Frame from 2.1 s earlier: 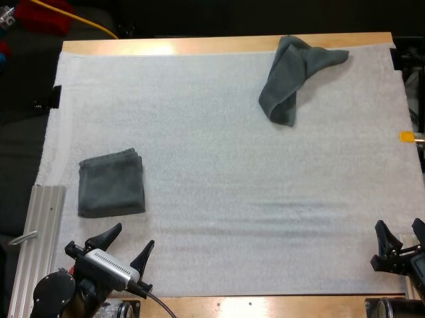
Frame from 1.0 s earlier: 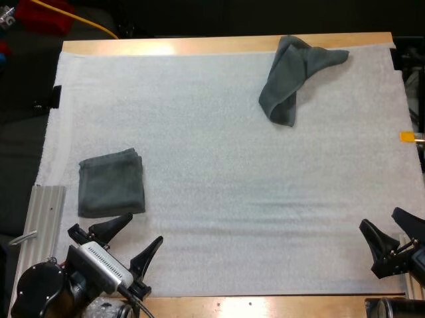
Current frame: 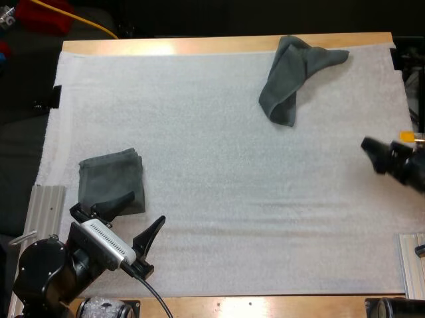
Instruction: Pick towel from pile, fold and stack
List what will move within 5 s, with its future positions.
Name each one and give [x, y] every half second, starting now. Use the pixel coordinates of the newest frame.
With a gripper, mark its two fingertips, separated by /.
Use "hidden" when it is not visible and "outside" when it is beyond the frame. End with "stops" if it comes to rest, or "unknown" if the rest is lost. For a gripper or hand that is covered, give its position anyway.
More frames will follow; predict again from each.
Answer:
dark gray towel: [294, 74] [294, 74] [294, 74] [294, 74] [294, 74] [294, 74] [300, 94] [309, 129] [286, 144] [250, 169] [227, 200]
robot's right gripper: [366, 139]/[396, 134] [313, 109]/[340, 110] [292, 100]/[316, 105] [282, 94]/[305, 100] [268, 96]/[288, 102] [267, 101]/[269, 102] [290, 87]/[290, 87] [324, 85]/[324, 84] [307, 109]/[308, 109] [228, 127]/[228, 127] [264, 188]/[264, 188]

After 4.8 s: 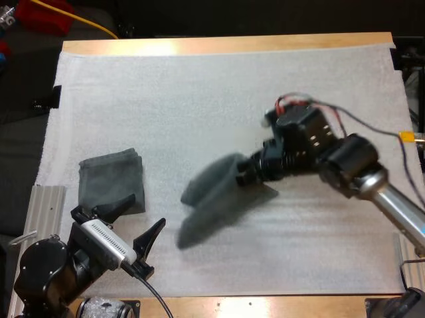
dark gray towel: [222, 197] [234, 204] [237, 203] stops
robot's left gripper: [135, 201]/[162, 220] [135, 202]/[162, 220] [140, 223]/[165, 239] [142, 232]/[166, 248] [153, 246]/[174, 259] [157, 248]/[177, 257] [169, 241]/[188, 238] [175, 241]/[194, 234] [175, 245]/[195, 237] stops
robot's right gripper: [246, 168]/[247, 168] [283, 176]/[286, 174] [295, 174]/[326, 152] [301, 180]/[337, 161] [317, 200]/[353, 182] [319, 187]/[354, 175] [307, 187]/[336, 175] [293, 194]/[318, 183] [289, 204]/[311, 193] [279, 203]/[298, 193] [285, 207]/[295, 203]

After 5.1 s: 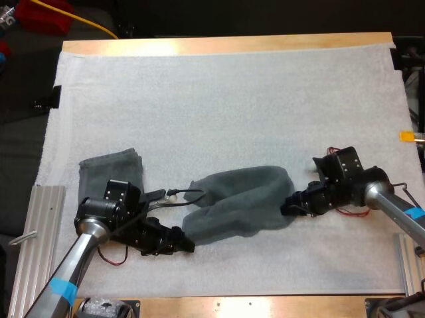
dark gray towel: [240, 204] [242, 206] [243, 207] [243, 207] [239, 205] [235, 204] [235, 214] [235, 226] [235, 233] [234, 216] [233, 199]
robot's left gripper: [176, 246]/[195, 239] [178, 238]/[197, 232] [181, 234]/[199, 227] [194, 235]/[202, 230] [196, 220]/[196, 220] [189, 204]/[189, 204] [186, 239]/[187, 239] [188, 251]/[188, 251] [209, 225]/[210, 225] [209, 194]/[209, 194] [193, 151]/[195, 148]
robot's right gripper: [286, 211]/[296, 207] [289, 219]/[293, 218] [291, 219]/[291, 218] [291, 219]/[291, 218] [291, 214]/[292, 213] [285, 195]/[285, 195] [287, 220]/[287, 220] [291, 226]/[292, 226] [276, 198]/[276, 198] [274, 171]/[275, 171] [272, 137]/[274, 138]

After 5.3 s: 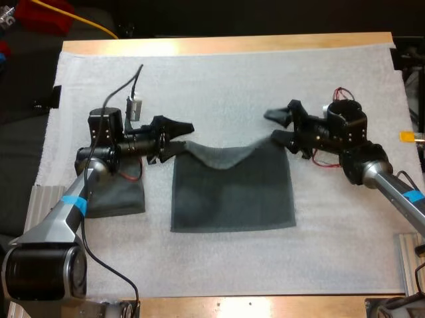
robot's left gripper: [190, 139]/[192, 119] [192, 131]/[191, 112] [188, 121]/[187, 110] [200, 134]/[201, 129] [185, 185]/[203, 187] [166, 212]/[189, 217] [172, 196]/[194, 202] [163, 191]/[186, 197] stops
robot's right gripper: [268, 110]/[279, 124] [260, 108]/[268, 115] [262, 115]/[269, 115] [275, 143]/[291, 137] [278, 199]/[300, 182] [274, 215]/[291, 197] [271, 185]/[271, 185] [262, 189]/[263, 189] [256, 172]/[256, 171] [248, 172]/[249, 172] [246, 174]/[246, 174]

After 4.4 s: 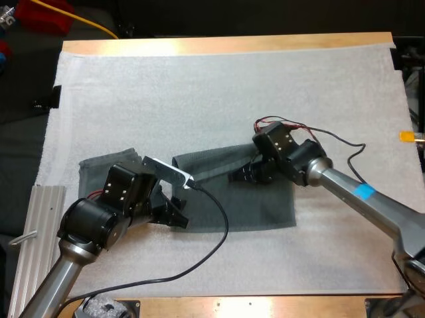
dark gray towel: [233, 187] [233, 187] [233, 187] [233, 185] [234, 181] [235, 179] [233, 177] stops
robot's left gripper: [163, 191]/[187, 197] [163, 191]/[187, 197] [163, 191]/[187, 197] [163, 191]/[187, 197] [163, 191]/[187, 197] [163, 191]/[187, 197] [163, 191]/[187, 197] [163, 191]/[187, 197] [156, 203]/[180, 208] [141, 225]/[166, 228] [145, 233]/[169, 235]
robot's right gripper: [249, 171]/[249, 170] [246, 173]/[246, 173] [245, 169]/[245, 169] [241, 160]/[241, 160] [237, 143]/[237, 143] [233, 137]/[233, 137] [222, 117]/[223, 116] [222, 124]/[243, 116] [265, 146]/[291, 136] [300, 177]/[329, 167] [321, 209]/[350, 204]

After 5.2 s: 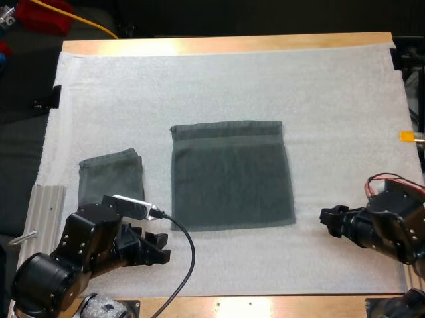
dark gray towel: [232, 176] [232, 176] [232, 176] [232, 176] [232, 176] [232, 176] [232, 176] [231, 176] [229, 179] [228, 186] [229, 196]
robot's left gripper: [144, 233]/[168, 233] [146, 234]/[170, 235] [148, 235]/[171, 236] [148, 235]/[171, 236] [153, 236]/[175, 233] [166, 226]/[184, 218] [173, 227]/[190, 218] [180, 223]/[195, 214] [184, 231]/[185, 231] [185, 245]/[185, 245] [191, 245]/[192, 245]
robot's right gripper: [321, 215]/[349, 213] [298, 221]/[321, 225] [284, 214]/[305, 222] [280, 209]/[294, 215] [288, 214]/[288, 214] [288, 214]/[288, 214] [288, 214]/[288, 214] [288, 214]/[288, 214] [283, 211]/[283, 211] [291, 218]/[291, 218] [279, 228]/[279, 228]

